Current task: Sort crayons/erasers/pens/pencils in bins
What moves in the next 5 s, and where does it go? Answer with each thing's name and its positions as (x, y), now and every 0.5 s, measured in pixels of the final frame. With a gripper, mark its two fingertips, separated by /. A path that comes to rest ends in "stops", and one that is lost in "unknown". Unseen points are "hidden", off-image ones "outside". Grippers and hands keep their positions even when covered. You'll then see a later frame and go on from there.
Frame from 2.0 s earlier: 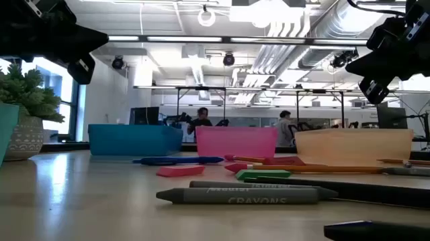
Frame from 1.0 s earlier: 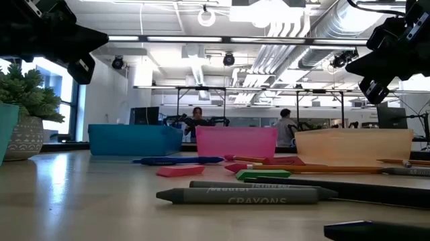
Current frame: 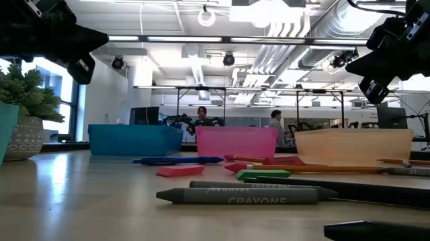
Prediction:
robot's left gripper: (107, 40)/(107, 40) (107, 40)/(107, 40) (109, 41)/(109, 41) (109, 41)/(109, 41) (114, 17)/(114, 17) outside outside outside (186, 52)/(191, 43) (180, 96)/(187, 88) (173, 128)/(183, 123)

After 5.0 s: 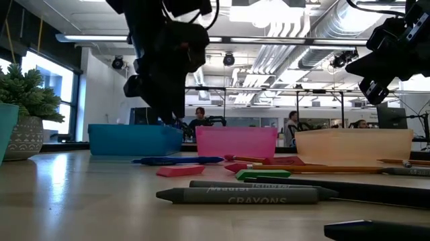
blue pen: (178, 161) (178, 161) (178, 161) (178, 161) (173, 160) (180, 110) (169, 109) (157, 108) (147, 110) (144, 118) (142, 118)
robot's left gripper: (173, 128)/(183, 123) (166, 152)/(176, 151) (166, 154)/(175, 153) (161, 165)/(168, 167) (157, 168)/(158, 169) (176, 113)/(178, 112) (160, 70)/(161, 69) (142, 99)/(144, 98) (144, 112)/(146, 111) (140, 118)/(142, 117) (136, 119)/(141, 118)
robot's right gripper: (347, 71)/(347, 71) (347, 71)/(347, 71) (347, 71)/(347, 71) (346, 70)/(346, 70) (346, 68)/(346, 68) (343, 46)/(343, 46) (340, 27)/(340, 27) (336, 22)/(336, 22) (327, 45)/(327, 45) (330, 69)/(330, 69) (367, 104)/(367, 104)

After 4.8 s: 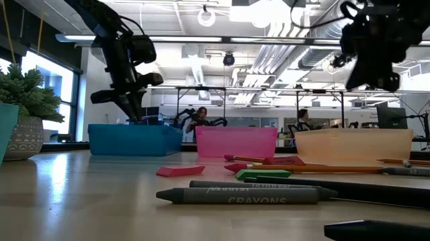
robot's left gripper: (137, 119)/(139, 118) (134, 120)/(142, 117) (145, 105)/(152, 101) (149, 85)/(154, 80) (149, 75)/(154, 68) stops
robot's right gripper: (351, 93)/(351, 93) (381, 107)/(381, 107) (385, 93)/(385, 93) (391, 102)/(391, 102) (410, 129)/(410, 129) (418, 148)/(416, 148) (409, 150)/(397, 151) (386, 150)/(391, 150) (379, 147)/(392, 148) (393, 154)/(409, 155) (402, 157)/(419, 158)

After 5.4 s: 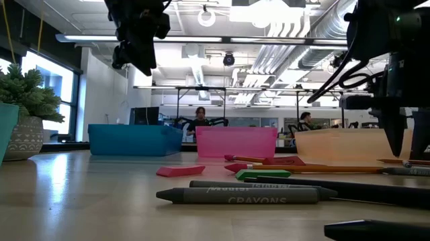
pencil with eraser tip: (406, 163) (401, 162) (397, 162) (384, 157) (333, 130) (283, 104) (243, 82) hidden hidden hidden hidden
robot's left gripper: (151, 75)/(154, 69) (151, 75)/(154, 69) (150, 75)/(153, 69) (143, 79)/(146, 73) (141, 75)/(143, 69) (141, 74)/(144, 69) (144, 73)/(150, 67) (143, 73)/(150, 68) (141, 69)/(149, 63) (136, 64)/(146, 55) (178, 25)/(189, 4)
robot's right gripper: (398, 158)/(414, 159) (402, 171)/(417, 171) (412, 171)/(413, 171) (379, 159)/(379, 159) (303, 108)/(303, 108) (261, 89)/(261, 89) (241, 86)/(241, 86) (240, 124)/(240, 124) (245, 136)/(245, 136) (249, 138)/(253, 139) (255, 115)/(258, 117)

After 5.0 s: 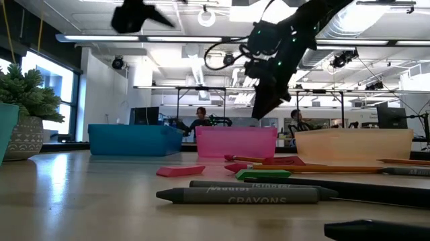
pink eraser: (180, 171) (180, 171) (180, 171) (180, 171) (180, 171) (180, 171) (180, 171) (180, 171) (172, 145) (158, 103) (150, 77)
robot's left gripper: (178, 25)/(189, 4) outside outside outside (188, 43)/(196, 34) (174, 112)/(196, 103) (173, 160)/(196, 158) (169, 179)/(190, 182) (173, 182)/(179, 184) (168, 154)/(173, 153) (93, 50)/(96, 43)
robot's right gripper: (255, 115)/(258, 117) (276, 85)/(279, 87) (297, 78)/(301, 81) (305, 79)/(309, 82) (305, 79)/(309, 81) (306, 79)/(309, 81) (305, 79)/(309, 81) (305, 79)/(309, 81) (306, 79)/(309, 81) (311, 63)/(314, 66) (314, 57)/(317, 61)

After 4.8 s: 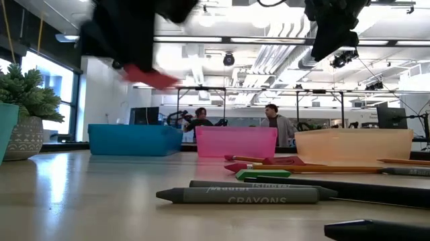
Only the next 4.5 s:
robot's left gripper: (145, 90)/(150, 85) outside outside outside outside outside outside outside outside (1, 60)/(23, 42)
robot's right gripper: (313, 57)/(316, 61) (314, 57)/(317, 61) (313, 57)/(317, 61) (314, 56)/(317, 61) (320, 46)/(323, 52) (327, 36)/(331, 43) (327, 33)/(331, 40) (323, 35)/(328, 41) (320, 36)/(325, 42) (317, 46)/(321, 50)

